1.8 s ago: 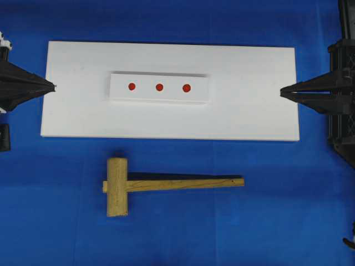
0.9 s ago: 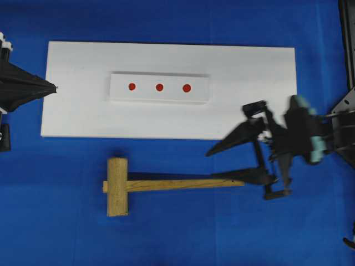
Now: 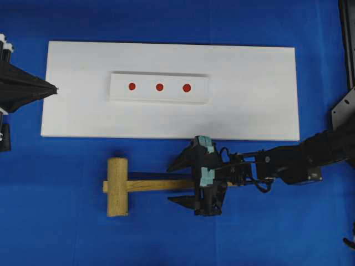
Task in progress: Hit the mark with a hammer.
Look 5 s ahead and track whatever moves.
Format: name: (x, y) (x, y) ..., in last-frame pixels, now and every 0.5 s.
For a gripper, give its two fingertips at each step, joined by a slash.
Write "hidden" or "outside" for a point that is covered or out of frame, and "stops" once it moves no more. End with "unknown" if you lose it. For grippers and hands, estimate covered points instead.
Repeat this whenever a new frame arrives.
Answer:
wooden mallet: (174, 187) (174, 187) (174, 191) (177, 193) (180, 163) (183, 118) (182, 96) (177, 89) (173, 82) stops
left gripper: (57, 88)/(57, 93) (57, 88)/(57, 93) (57, 88)/(57, 93) (58, 89)/(58, 94) (58, 89)/(58, 94) (58, 89)/(58, 94) (58, 87)/(57, 95) (57, 84)/(56, 96) (57, 82)/(55, 98) (62, 58)/(61, 89) (88, 54)/(94, 90)
right gripper: (166, 170)/(168, 198) (162, 175)/(163, 194) (163, 179)/(164, 195) (165, 181)/(167, 195) (165, 152)/(166, 166) (167, 110)/(168, 124) (165, 87)/(167, 101) (161, 77)/(165, 91) (158, 66)/(164, 81) stops

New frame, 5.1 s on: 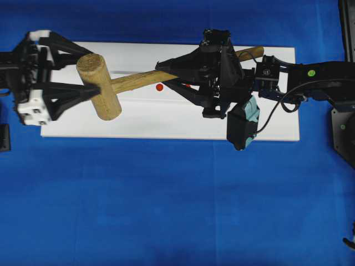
wooden mallet: (170, 83) (171, 83) (169, 84) (166, 89) (168, 83) (167, 88) (166, 90) (166, 89) (175, 88) (199, 87) (208, 84)
left gripper: (93, 54)/(101, 90) (115, 61)/(115, 90) (115, 65)/(116, 84) (113, 68)/(114, 89) (113, 72)/(113, 98) (113, 78)/(113, 104) (114, 80)/(113, 106) (114, 79)/(113, 104) (111, 74)/(110, 107) (85, 67)/(84, 105) (61, 67)/(60, 105)
right gripper: (155, 67)/(161, 83) (156, 68)/(162, 83) (154, 68)/(160, 83) (157, 56)/(163, 88) (160, 72)/(164, 106) (158, 75)/(160, 102) (156, 81)/(157, 97) (156, 85)/(156, 95) (165, 84)/(165, 94) (192, 85)/(190, 95) (203, 83)/(200, 94)

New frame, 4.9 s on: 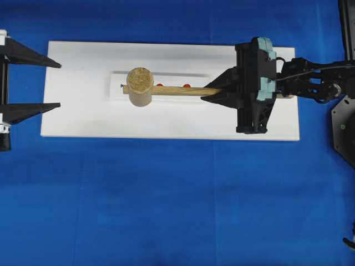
wooden mallet: (208, 89) (206, 67) (192, 64) (198, 65) (208, 67) (220, 68) (219, 79) (226, 72) (247, 70) (249, 81) (252, 74)
right gripper: (204, 87)/(201, 98) (202, 70)/(199, 81) (190, 66)/(185, 78) (195, 67)/(191, 79) (206, 69)/(201, 81) (217, 70)/(212, 81) (217, 80)/(212, 91) (223, 74)/(218, 85) (245, 73)/(238, 84) (246, 82)/(241, 93) (250, 75)/(243, 87)

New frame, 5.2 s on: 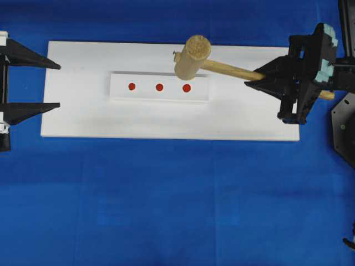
wooden mallet: (254, 69) (227, 83) (175, 88) (173, 88) (173, 88) (173, 91) (172, 98) (171, 104) (168, 108) stops
left gripper: (60, 67)/(60, 105) (61, 67)/(60, 104) (62, 66)/(61, 104) (77, 66)/(78, 102) (106, 67)/(109, 102) (116, 69)/(120, 100) (111, 73)/(118, 99) (106, 77)/(116, 98) (111, 88)/(116, 93) stops
right gripper: (252, 71)/(245, 83) (223, 85)/(217, 96) (172, 88)/(170, 99) (169, 88)/(167, 99) (169, 89)/(167, 99) (169, 88)/(167, 102) (167, 86)/(166, 108) (165, 84)/(165, 114) (162, 85)/(163, 117) (154, 89)/(157, 116) (155, 98)/(157, 111)

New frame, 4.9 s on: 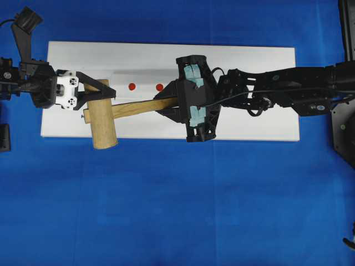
wooden mallet: (167, 110) (174, 109) (199, 105) (211, 104) (203, 137) (187, 169) (178, 181) (173, 185) (175, 186) stops
left gripper: (113, 91)/(116, 94) (112, 89)/(116, 92) (94, 88)/(96, 92) (77, 83)/(81, 95) (72, 75)/(76, 101) (71, 70)/(73, 102) (69, 69)/(72, 101) (69, 68)/(71, 100) (68, 67)/(70, 99) (65, 65)/(67, 98) (63, 65)/(65, 98)
right gripper: (153, 99)/(155, 111) (160, 97)/(162, 110) (184, 95)/(185, 109) (197, 95)/(196, 109) (192, 127)/(191, 141) (178, 161)/(177, 175) (169, 174)/(168, 187) (165, 179)/(164, 191) (168, 179)/(167, 200) (173, 176)/(174, 208) (179, 139)/(180, 170)

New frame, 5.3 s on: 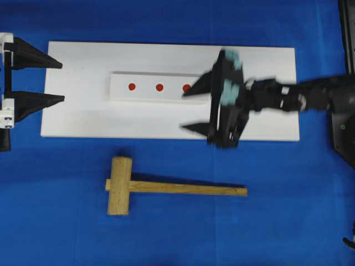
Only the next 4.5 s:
left gripper: (63, 65)/(64, 98) (54, 65)/(55, 99) (40, 65)/(41, 101) (40, 72)/(41, 106) stops
right gripper: (182, 95)/(180, 126) (213, 80)/(213, 113) (267, 79)/(269, 116) (287, 91)/(289, 125) stops

